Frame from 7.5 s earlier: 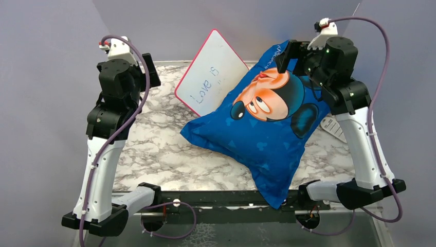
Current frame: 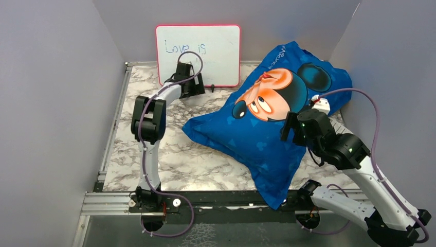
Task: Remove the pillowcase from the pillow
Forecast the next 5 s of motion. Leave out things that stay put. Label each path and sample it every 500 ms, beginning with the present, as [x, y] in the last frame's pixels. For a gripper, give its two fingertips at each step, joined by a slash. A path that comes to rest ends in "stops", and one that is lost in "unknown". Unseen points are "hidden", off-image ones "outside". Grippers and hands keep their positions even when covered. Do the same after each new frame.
blue and yellow Mickey pillowcase: [272, 116] [259, 115] [247, 114] [234, 112] [228, 117] [226, 111] [218, 114] [217, 115] [217, 113] [227, 103] [239, 108]
robot's left gripper: [189, 95]/[204, 92] [203, 104]/[215, 102] [235, 119]/[235, 119] [213, 90]/[213, 90] [191, 113]/[191, 113] [205, 100]/[205, 100] [199, 134]/[199, 134] [201, 134]/[201, 134] [208, 122]/[208, 123] [227, 125]/[227, 125] [229, 147]/[235, 155]
robot's right gripper: [282, 130]/[305, 134] [263, 139]/[283, 141] [262, 143]/[282, 145] [243, 131]/[260, 130] [261, 135]/[280, 138] [225, 140]/[240, 143] [242, 137]/[260, 138] [269, 106]/[288, 110] [236, 144]/[246, 147] [226, 136]/[239, 142] [280, 110]/[295, 120]

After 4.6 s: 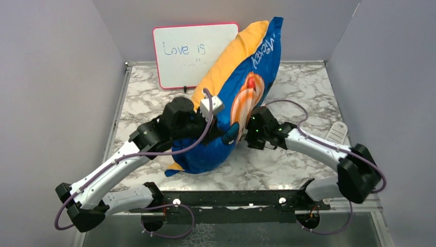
blue and yellow Mickey pillowcase: [228, 102] [240, 109] [257, 124] [276, 146] [273, 148] [271, 148] [271, 148] [271, 148] [273, 148] [250, 140] [221, 130]
flat white printed tag: [336, 136] [336, 136] hidden hidden hidden hidden hidden [340, 136] [340, 136] [325, 155] [306, 179]
robot's left gripper: [223, 134]/[223, 134] [232, 147]/[240, 158] [212, 118]/[225, 138] [205, 143]/[224, 150] [228, 156]/[230, 157] [188, 117]/[188, 117] [176, 113]/[196, 115] [201, 156]/[210, 158] [214, 160]/[214, 160] [188, 120]/[188, 120] [152, 93]/[171, 90]
robot's right gripper: [232, 138]/[247, 145] [283, 106]/[299, 115] [280, 108]/[301, 114] [272, 122]/[294, 125] [260, 127]/[280, 128] [271, 112]/[293, 115] [264, 124]/[286, 124] [260, 130]/[280, 129] [258, 130]/[279, 129] [256, 129]/[276, 128] [265, 115]/[288, 116]

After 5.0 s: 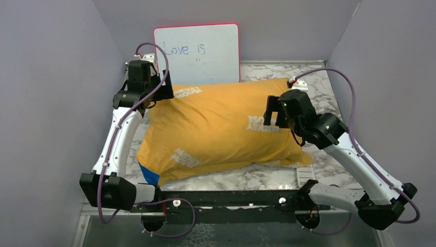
blue and yellow Mickey pillowcase: [221, 130] [214, 129] [208, 128] [202, 127] [195, 127] [189, 126] [185, 126] [185, 126] [185, 126] [187, 128] [189, 130]
flat white printed tag: [306, 179] [307, 176] [307, 174] [308, 171] [309, 169] [310, 167] [313, 164] [320, 160] [324, 158] hidden hidden
robot's left gripper: [152, 93]/[171, 90] [150, 97]/[172, 96] [169, 107]/[187, 108] [175, 113]/[192, 114] [176, 116]/[193, 117] [176, 116]/[193, 117] [176, 116]/[193, 117] [176, 117]/[193, 118] [186, 118]/[202, 121] [219, 133]/[236, 141] [239, 135]/[247, 139]
robot's right gripper: [266, 115]/[288, 116] [259, 135]/[278, 138] [228, 137]/[245, 134] [269, 144]/[287, 155] [267, 158]/[284, 171] [279, 157]/[292, 172] [300, 145]/[310, 161] [313, 135]/[325, 150] [277, 115]/[287, 125] [242, 138]/[242, 138] [255, 147]/[255, 147]

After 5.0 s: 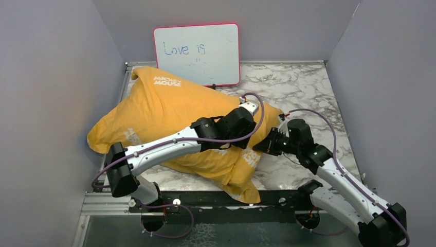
robot's left gripper: [238, 135]/[247, 139] [216, 128]/[216, 128] [207, 141]/[217, 144] [211, 137]/[231, 144] [237, 135]/[253, 143] [231, 138]/[231, 138] [226, 138]/[226, 138] [199, 128]/[199, 128] [220, 103]/[239, 110] [241, 120]/[242, 120] [241, 125]/[241, 125]
robot's right gripper: [255, 147]/[255, 147] [269, 138]/[269, 138] [264, 141]/[277, 144] [265, 150]/[277, 154] [270, 150]/[282, 157] [261, 136]/[273, 143] [272, 130]/[272, 130] [273, 138]/[273, 138] [270, 133]/[270, 133] [273, 123]/[278, 124] [258, 121]/[266, 121]

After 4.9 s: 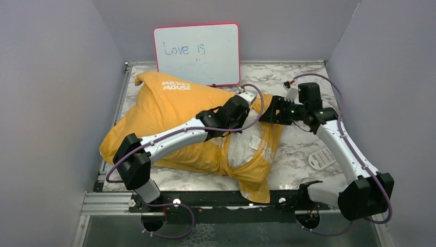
blue and yellow Mickey pillowcase: [197, 131] [196, 131] [195, 132] [195, 133] [195, 134] [194, 131] [194, 129] [195, 129] [195, 129] [195, 128] [197, 118]
white pillow: [200, 130] [200, 130] [199, 131] [199, 132] [199, 132] [198, 129] [198, 127] [198, 127] [198, 127] [198, 126] [199, 116]
robot's left gripper: [241, 125]/[241, 125] [218, 117]/[218, 117] [208, 115]/[222, 118] [214, 133]/[232, 142] [221, 148]/[229, 152] [213, 139]/[213, 139] [190, 127]/[206, 130] [232, 125]/[246, 142] [241, 136]/[253, 154] [244, 141]/[244, 141] [234, 123]/[234, 123]
robot's right gripper: [259, 120]/[269, 121] [280, 113]/[280, 113] [273, 124]/[274, 125] [276, 119]/[287, 125] [254, 156]/[265, 158] [272, 153]/[272, 153] [269, 154]/[269, 154] [267, 153]/[267, 153] [270, 150]/[270, 150] [272, 148]/[272, 148] [268, 143]/[268, 143]

